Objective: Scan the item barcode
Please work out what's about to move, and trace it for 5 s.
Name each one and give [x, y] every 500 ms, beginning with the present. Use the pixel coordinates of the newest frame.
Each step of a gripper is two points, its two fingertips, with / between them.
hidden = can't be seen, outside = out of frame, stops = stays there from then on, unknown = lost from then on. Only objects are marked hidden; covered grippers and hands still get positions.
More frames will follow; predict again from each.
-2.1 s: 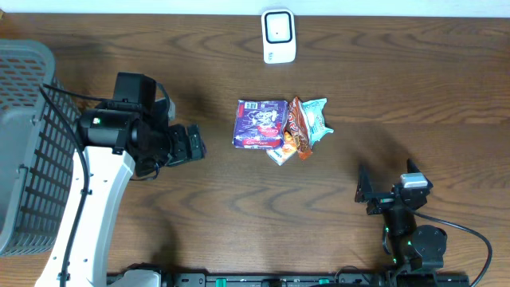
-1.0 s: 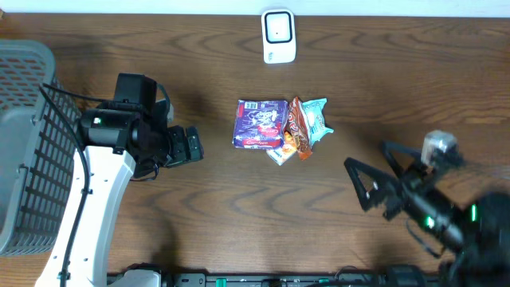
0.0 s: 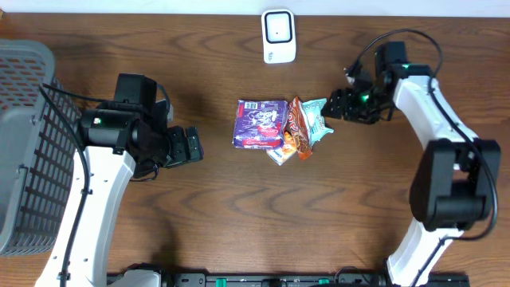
teal snack packet: [316, 121] [315, 120] [342, 119] [324, 120] [313, 129] [315, 130] [317, 130] [330, 125] [328, 101] [306, 83] [277, 52]
red-orange candy bar: [299, 128] [303, 130] [329, 120] [314, 119] [292, 121] stops
robot's right gripper: [322, 113]/[343, 117] [313, 130]/[313, 130] [355, 119]/[355, 119] [319, 111]/[324, 110] [299, 115]/[314, 113] [313, 113]/[337, 109] [314, 134]/[323, 132] [339, 122]/[340, 123] [328, 109]/[329, 109] [321, 100]/[322, 100] [278, 39]/[279, 40]

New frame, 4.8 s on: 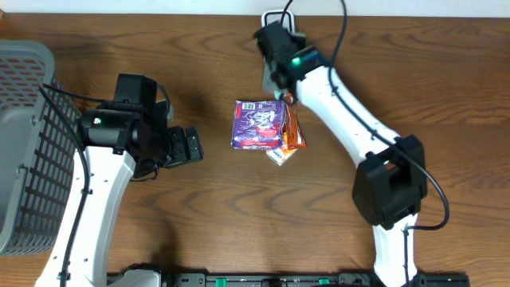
teal snack packet: [276, 78] [278, 14] [280, 28] [376, 35] [483, 117] [502, 124] stops
red-orange candy bar: [292, 121] [292, 121] [292, 121] [292, 121] [292, 121] [292, 121] [293, 121] [294, 123] [295, 124] [326, 125] [328, 124]
robot's right gripper: [281, 75]/[282, 75] [277, 13]/[278, 13] [277, 33]/[278, 34] [384, 44]/[385, 45] [462, 75]/[485, 95] [401, 70]/[421, 87] [288, 111]/[317, 110] [291, 125]/[308, 125] [296, 132]/[296, 132] [328, 133]/[328, 133] [326, 132]/[338, 132]

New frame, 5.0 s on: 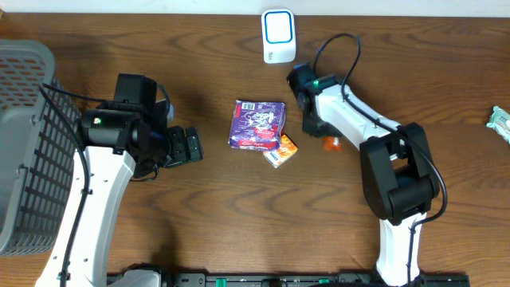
red-orange candy bar: [328, 124] [331, 124] [331, 125] [332, 126] [333, 130] [332, 133] [332, 137] [333, 136] [332, 136] [331, 136] [323, 129]
robot's right gripper: [326, 132]/[338, 132] [326, 118]/[342, 116] [316, 132]/[336, 124] [329, 131]/[336, 128] [312, 121]/[312, 121] [315, 124]/[315, 124] [331, 137]/[341, 144] [328, 130]/[347, 136] [329, 144]/[350, 148] [322, 140]/[340, 144] [322, 139]/[322, 139]

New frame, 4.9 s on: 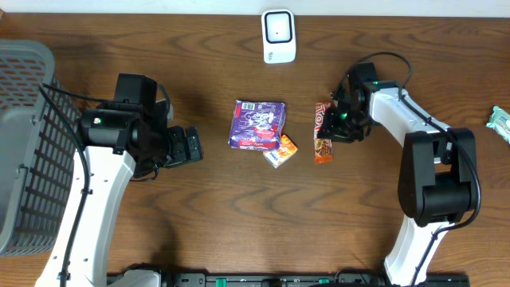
red-orange candy bar: [323, 132] [322, 116] [299, 62] [281, 30] [341, 42] [433, 80] [472, 108] [479, 123] [484, 132] stops
purple and pink pouch: [257, 125] [257, 125] [257, 125] [257, 125] [257, 125] [257, 125] [257, 125] [257, 125] [257, 125] [255, 127] [272, 117]
robot's right gripper: [320, 137]/[327, 139] [326, 137]/[326, 137] [289, 55]/[289, 55] [273, 22]/[273, 22] [319, 52]/[319, 52] [447, 82]/[447, 82] [487, 129]/outside [403, 88]/[424, 98] [279, 101]/[308, 108] [263, 116]/[287, 123] [273, 131]/[275, 131]

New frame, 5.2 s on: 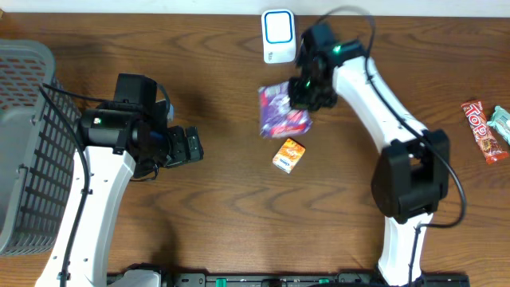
purple and pink pouch: [284, 109] [302, 113] [320, 117] [331, 119] [331, 119] [316, 117] [316, 85] [315, 53] [376, 45] [478, 103] [483, 101]
robot's right gripper: [295, 107]/[296, 107] [381, 102]/[382, 101] [341, 114]/[365, 110] [310, 85]/[351, 85] [330, 121]/[359, 128] [320, 126]/[321, 127] [292, 53]/[293, 54] [278, 37]/[279, 38] [388, 61]/[389, 62] [483, 91]/[508, 118] [432, 76]/[458, 101]

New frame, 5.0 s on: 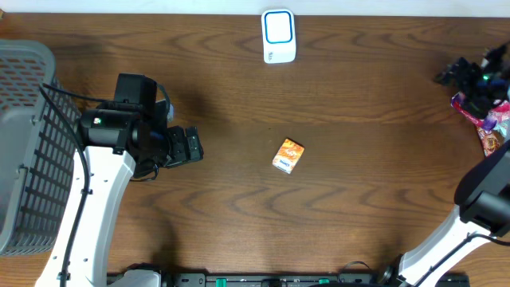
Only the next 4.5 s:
small orange tissue pack: [288, 155] [288, 155] [288, 155] [288, 155] [288, 155] [280, 162] [268, 172] [261, 179] [267, 100] [280, 73]
robot's right gripper: [432, 76]/[458, 101] [380, 90]/[412, 108] [299, 150]/[331, 158] [284, 155]/[302, 165] [289, 155]/[298, 161] [278, 162]/[278, 162] [271, 176]/[271, 176] [264, 175]/[264, 175] [270, 98]/[270, 98] [282, 73]/[282, 73]

